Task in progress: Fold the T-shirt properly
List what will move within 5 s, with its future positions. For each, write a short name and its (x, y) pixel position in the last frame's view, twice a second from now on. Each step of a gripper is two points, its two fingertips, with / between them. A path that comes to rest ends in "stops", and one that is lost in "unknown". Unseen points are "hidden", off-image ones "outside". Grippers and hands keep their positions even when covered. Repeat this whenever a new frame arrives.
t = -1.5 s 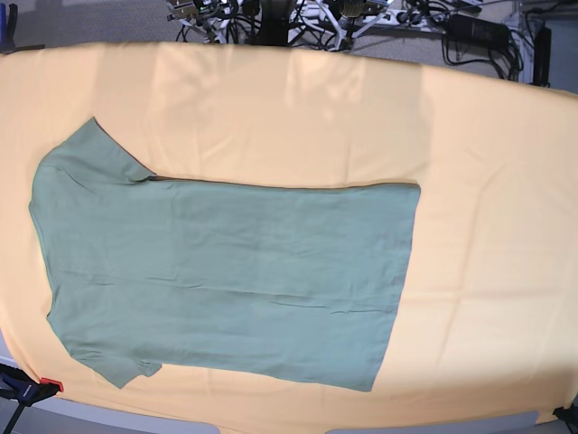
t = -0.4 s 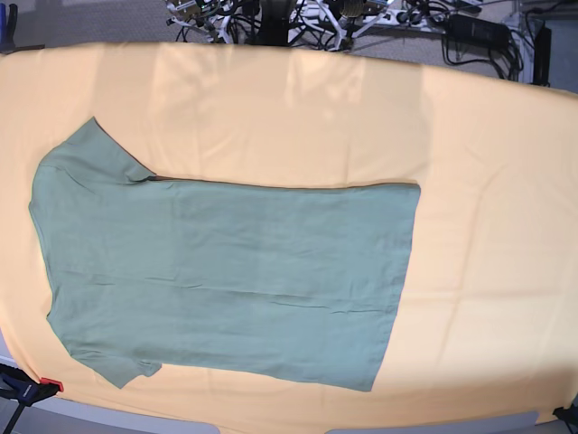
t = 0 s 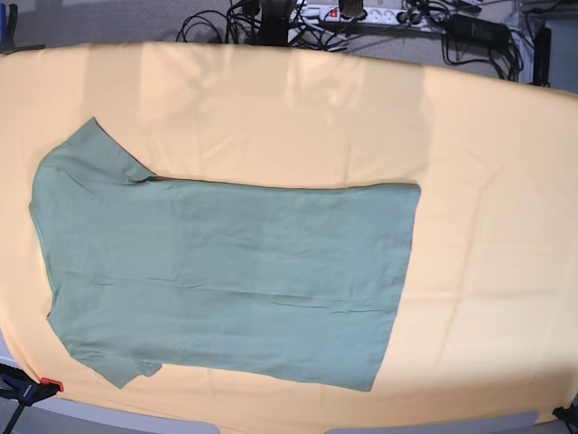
green T-shirt: (217, 269) (217, 269) (217, 269) (217, 269) (217, 269) (217, 269) (217, 269) (217, 269) (217, 270) (217, 262) (217, 249)
robot's left gripper: outside outside (422, 9)/(421, 8) (449, 78)/(449, 78) (460, 176)/(459, 175) (424, 206)/(418, 176) (392, 214)/(391, 204) (392, 209)/(391, 207) (392, 209)/(392, 207) (391, 209)/(390, 207) (403, 203)/(403, 201)
robot's right gripper: outside outside outside (78, 46)/(77, 47) (75, 152)/(73, 152) (86, 137)/(59, 155) (105, 123)/(78, 143) (111, 114)/(84, 136) (103, 126)/(80, 148) (93, 134)/(91, 136) (91, 147)/(89, 148)

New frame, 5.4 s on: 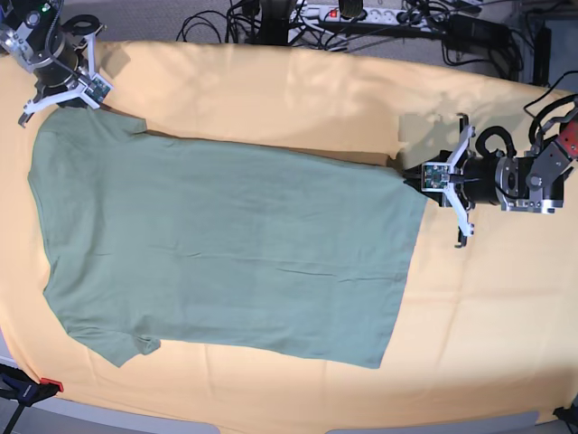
green T-shirt: (217, 238) (221, 197) (222, 165) (225, 168) (228, 170) (228, 183) (228, 193) stops
robot's left gripper: (406, 184)/(406, 182) (416, 105)/(416, 102) (421, 59)/(422, 56) (421, 62)/(422, 60) (389, 121)/(389, 118) (396, 164)/(395, 161) (399, 181)/(398, 178) (412, 210)/(405, 183) (424, 204)/(419, 177) (418, 192)/(415, 164) (418, 191)/(414, 163)
robot's right gripper: (85, 105)/(83, 107) (85, 60)/(84, 62) (84, 23)/(82, 25) (79, 42)/(77, 44) (89, 113)/(87, 115) (69, 144)/(67, 146) (76, 142)/(74, 143) (76, 144)/(49, 166) (88, 92)/(65, 121) (63, 86)/(41, 112) (44, 104)/(21, 128)

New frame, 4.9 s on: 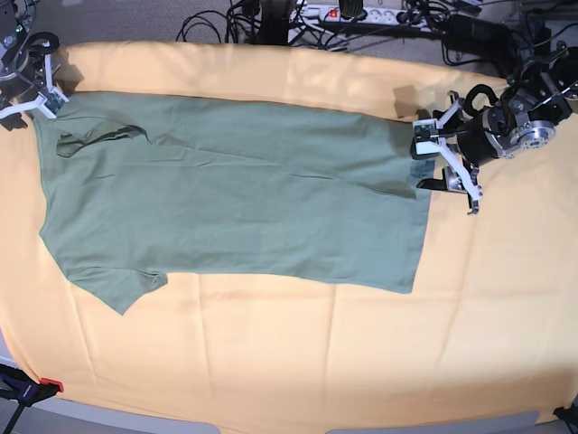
green T-shirt: (228, 193) (228, 193) (228, 193) (228, 193) (228, 193) (227, 192) (226, 187) (227, 167) (229, 151) stops
robot's left gripper: (418, 191)/(414, 163) (417, 189)/(413, 161) (416, 139)/(422, 112) (417, 160)/(421, 133) (416, 153)/(420, 127) (416, 164)/(416, 162) (424, 129)/(424, 127) (439, 95)/(440, 93) (438, 87)/(439, 85) (448, 101)/(454, 78) (463, 150)/(464, 123)
robot's right gripper: (45, 101)/(23, 126) (51, 100)/(42, 111) (43, 107)/(41, 109) (41, 108)/(35, 114) (41, 108)/(34, 114) (36, 113)/(33, 116) (39, 91)/(37, 94) (34, 75)/(32, 78) (32, 69)/(30, 72) (36, 61)/(22, 92) (39, 84)/(22, 116)

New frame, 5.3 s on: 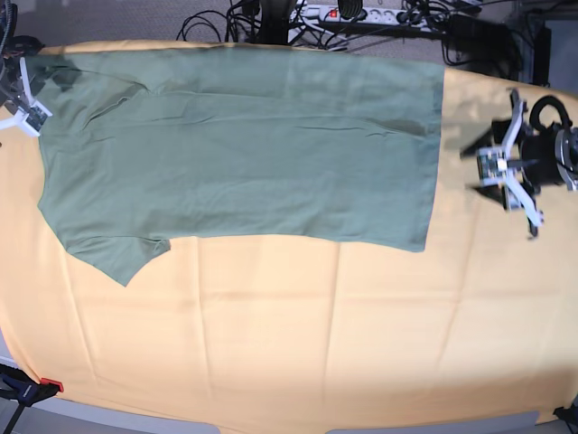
green T-shirt: (230, 149) (230, 149) (230, 149) (230, 149) (231, 149) (231, 149) (233, 154) (236, 167) (240, 193) stops
robot's left gripper: (467, 185)/(463, 158) (477, 255)/(463, 240) (425, 245)/(412, 238) (400, 233)/(393, 228) (401, 231)/(401, 230) (399, 231)/(398, 231) (398, 232)/(397, 231) (407, 247)/(407, 246) (393, 293)/(392, 293) (384, 272)/(383, 272) (381, 267)/(380, 266)
robot's right gripper: (18, 115)/outside (12, 139)/outside (5, 137)/outside (23, 164)/outside (23, 233)/outside (61, 261)/(44, 253) (102, 253)/(87, 246) (86, 263)/(84, 262) (78, 306)/(76, 305) (99, 271)/(96, 271) (91, 245)/(88, 246)

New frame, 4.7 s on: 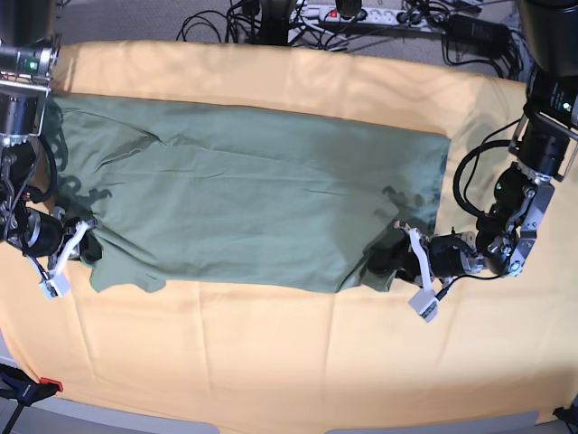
green T-shirt: (238, 198) (237, 191) (235, 187) (234, 179) (230, 169) (229, 165) stops
robot's left gripper: (373, 269)/(372, 268) (392, 268)/(392, 267) (405, 271)/(405, 271) (415, 271)/(414, 270) (416, 226)/(415, 225) (416, 209)/(415, 206) (416, 181)/(407, 161) (415, 172)/(406, 152) stops
robot's right gripper: (101, 263)/(98, 264) (83, 258)/(80, 259) (83, 260)/(80, 261) (68, 261)/(65, 262) (70, 236)/(67, 237) (73, 231)/(64, 234) (90, 250)/(67, 257) (99, 251)/(72, 254) (131, 251)/(111, 256) (129, 263)/(128, 263) (122, 215)/(121, 216)

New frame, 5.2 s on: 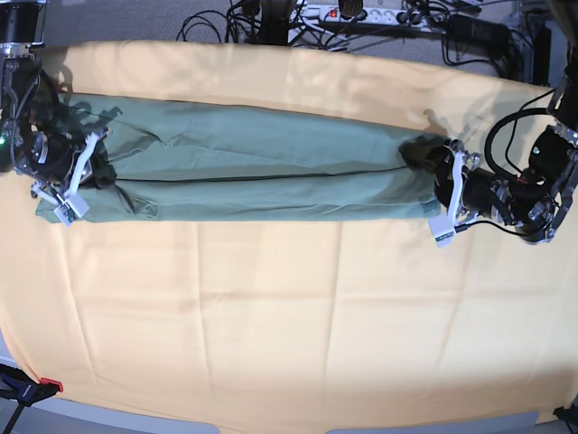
robot's left gripper: (415, 176)/(405, 156) (435, 234)/(423, 215) (499, 283)/(484, 268) (519, 290)/(502, 277) (535, 260)/(534, 260) (504, 214)/(504, 214) (484, 175)/(484, 175) (483, 180)/(483, 180) (467, 181)/(451, 179) (445, 183)/(430, 182) (405, 185)/(402, 184)
robot's right gripper: (115, 190)/(114, 191) (128, 175)/(107, 191) (75, 215)/(57, 230) (82, 191)/(82, 192) (98, 188)/(97, 189) (94, 188)/(93, 189) (106, 184)/(105, 185) (109, 188)/(108, 189) (111, 176)/(110, 176) stops

